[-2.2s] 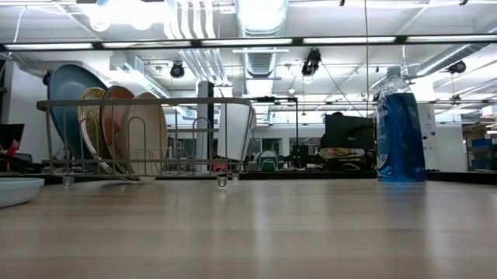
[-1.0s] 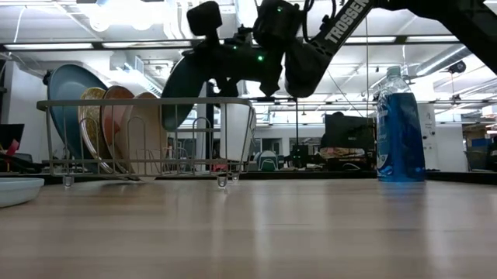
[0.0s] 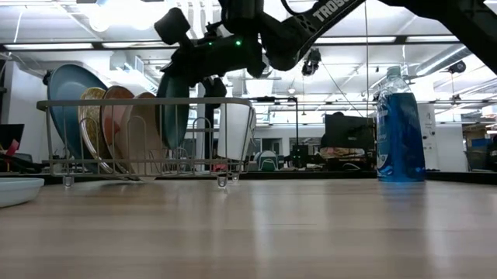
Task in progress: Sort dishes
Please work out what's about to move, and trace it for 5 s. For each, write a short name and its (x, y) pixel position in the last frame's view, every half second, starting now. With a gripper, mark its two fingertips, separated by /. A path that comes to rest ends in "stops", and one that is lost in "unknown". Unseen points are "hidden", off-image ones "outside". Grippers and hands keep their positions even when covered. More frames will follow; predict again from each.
dark green plate: (172, 109) (170, 105) (169, 110) (166, 121) (164, 130) (162, 129) (169, 134) stops
robot's right gripper: (163, 71)/(163, 71) (162, 62)/(162, 62) (162, 65)/(162, 65) (161, 78)/(161, 79) (158, 78)/(164, 86) (149, 67)/(163, 80) (148, 67)/(167, 80) (148, 54)/(169, 65) (76, 45)/(107, 69) (35, 122)/(72, 143) (18, 176)/(57, 192)

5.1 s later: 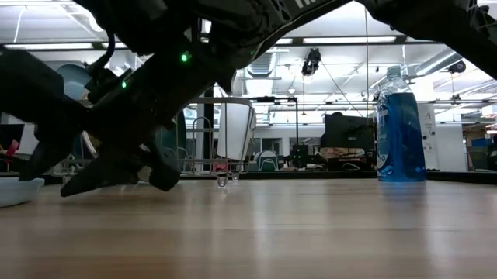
pale blue plate: (3, 191) (12, 178) (21, 165) (116, 68) (167, 15) (158, 0) (160, 2) (161, 6) (156, 0) (159, 0) (163, 0)
robot's left gripper: outside outside outside outside outside outside outside (160, 1)/(159, 0) outside outside outside
robot's right gripper: (23, 180)/(60, 193) (30, 209)/(48, 213) (41, 180)/(41, 180) outside outside outside outside outside outside outside outside

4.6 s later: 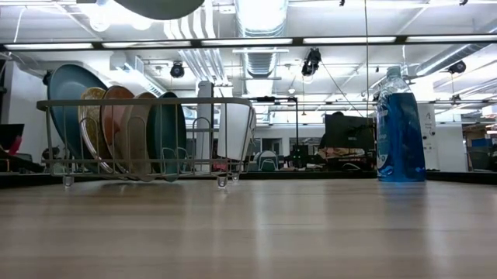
pale blue plate: (158, 0) (165, 0) (167, 0) (182, 28) (198, 56) (214, 84) (201, 103) (192, 113) (190, 121) (175, 139) (175, 139)
robot's right gripper: outside outside outside outside (231, 33)/(229, 31) (217, 61)/(215, 59) (201, 83)/(199, 81) (194, 97)/(192, 95) (193, 103)/(190, 100) (190, 100)/(186, 95) (193, 93)/(187, 85)

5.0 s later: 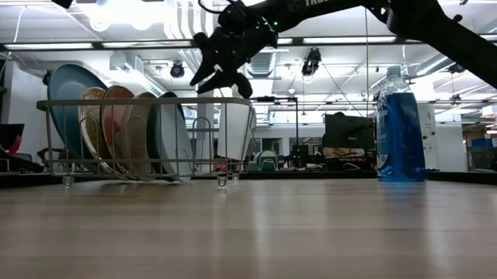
dark green plate: (166, 137) (166, 137) (165, 135) (165, 133) (166, 137) (162, 128) (165, 136) stops
pale blue plate: (175, 139) (175, 139) (174, 139) (173, 139) (175, 139) (173, 139) (174, 139) (177, 139) (185, 139) stops
robot's right gripper: (193, 93)/(187, 85) (190, 100)/(190, 100) (171, 95)/(171, 95) (164, 99)/(164, 99) (183, 111)/(183, 111) (161, 88)/(161, 88) (163, 102)/(163, 102) (177, 106)/(177, 106) (190, 113)/(190, 113) (195, 103)/(195, 103) (194, 100)/(194, 100)

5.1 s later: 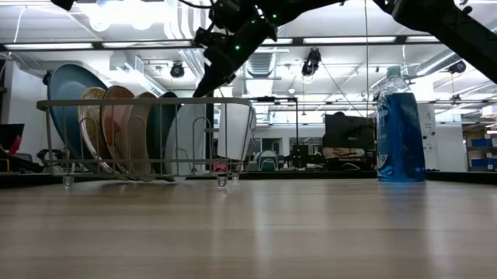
pale blue plate: (186, 138) (180, 139) (175, 140) stops
robot's left gripper: outside outside outside outside outside (113, 19)/(113, 18) (87, 19)/(87, 19) (75, 27)/(75, 27) (80, 20)/(80, 20) (39, 29)/(39, 29) (50, 26)/(50, 26)
robot's right gripper: (194, 99)/(194, 99) (205, 88)/(205, 88) (234, 57)/(234, 57) (293, 38)/(293, 38) (341, 65)/(341, 65) (354, 58)/(354, 58) (353, 59)/(353, 59) (354, 60)/(354, 60) (355, 65)/(355, 65) stops

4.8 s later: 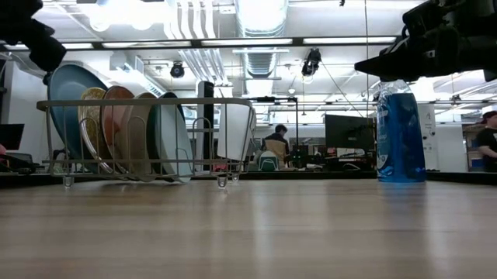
robot's left gripper: (55, 32)/(55, 32) (53, 35)/(53, 35) (57, 52)/(57, 52) (60, 65)/(60, 65) (59, 54)/(59, 54) (60, 68)/(60, 68) (60, 68)/(60, 68) (61, 68)/(61, 68) (65, 67)/(65, 67) (64, 72)/(64, 72) (64, 72)/(64, 72)
robot's right gripper: (354, 68)/(354, 68) (354, 74)/(354, 74) (353, 81)/(353, 81) (353, 80)/(353, 80) (353, 80)/(353, 80) (353, 80)/(353, 80) (353, 80)/(353, 80) (353, 79)/(353, 79) (352, 79)/(352, 79) (352, 79)/(352, 79) (362, 47)/(362, 47)

